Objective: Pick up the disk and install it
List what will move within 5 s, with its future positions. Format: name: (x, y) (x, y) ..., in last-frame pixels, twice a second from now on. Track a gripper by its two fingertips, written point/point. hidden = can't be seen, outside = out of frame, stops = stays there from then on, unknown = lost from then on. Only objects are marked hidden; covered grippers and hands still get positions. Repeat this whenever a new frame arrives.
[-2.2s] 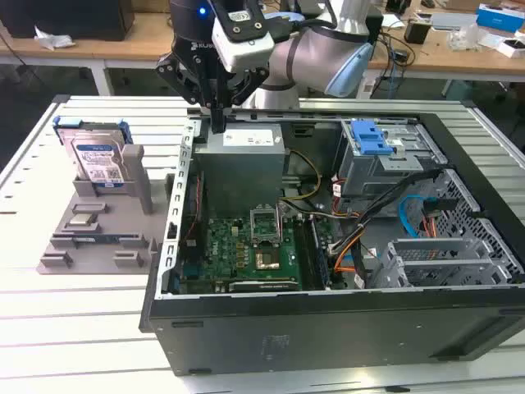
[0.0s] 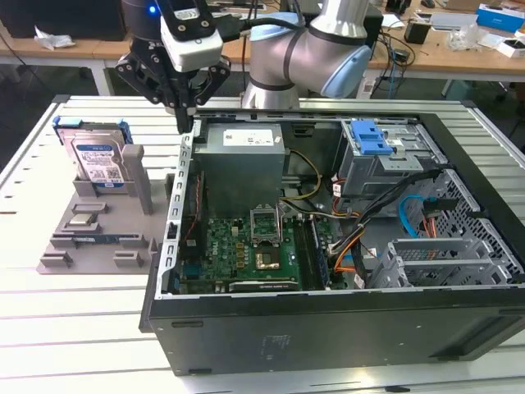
gripper: (191, 129)/(191, 129) (182, 129)/(181, 129) (174, 129)/(174, 129) (167, 130)/(167, 129) (161, 130)/(161, 130) (155, 130)/(155, 130) (144, 130)/(144, 130) (135, 130)/(134, 130) (126, 130)/(125, 130) (116, 130)/(116, 130) (108, 130)/(107, 130)

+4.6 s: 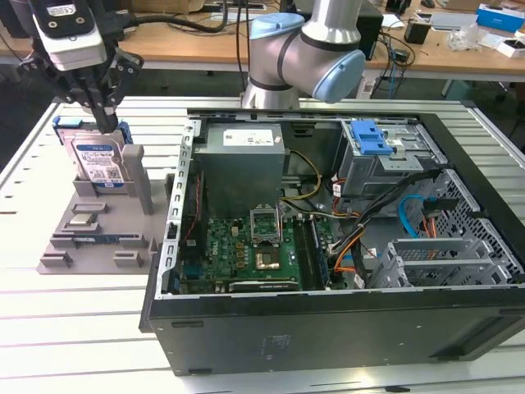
gripper: (114, 130)/(114, 130) (105, 130)/(104, 130) (92, 130)/(91, 130) (83, 130)/(82, 130) (75, 130)/(75, 130) (67, 130)/(67, 130) (59, 130)/(58, 130) (50, 130)/(49, 130) (39, 130)/(39, 130) (30, 130)/(30, 130) (21, 130)/(21, 130)

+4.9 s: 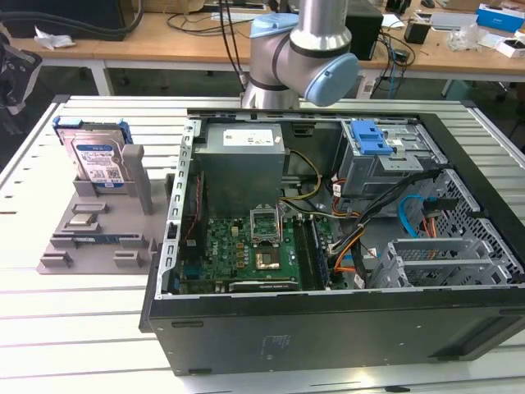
gripper: (24, 130)/(23, 130) (12, 130)/(12, 130) (3, 130)/(3, 130) outside outside outside outside outside (11, 123)/(10, 123) (29, 116)/(28, 116) (29, 116)/(28, 116)

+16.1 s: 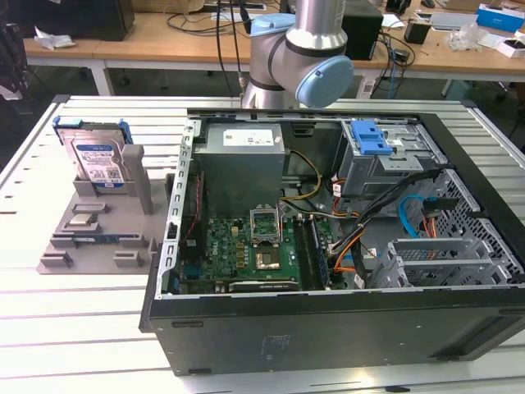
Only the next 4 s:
gripper: (29, 113)/(29, 113) (29, 113)/(29, 113) (30, 110)/(28, 116) (32, 104)/(25, 120) (32, 104)/(25, 120) (35, 104)/(25, 121) (44, 101)/(35, 116) (54, 97)/(45, 113) (65, 105)/(57, 120)

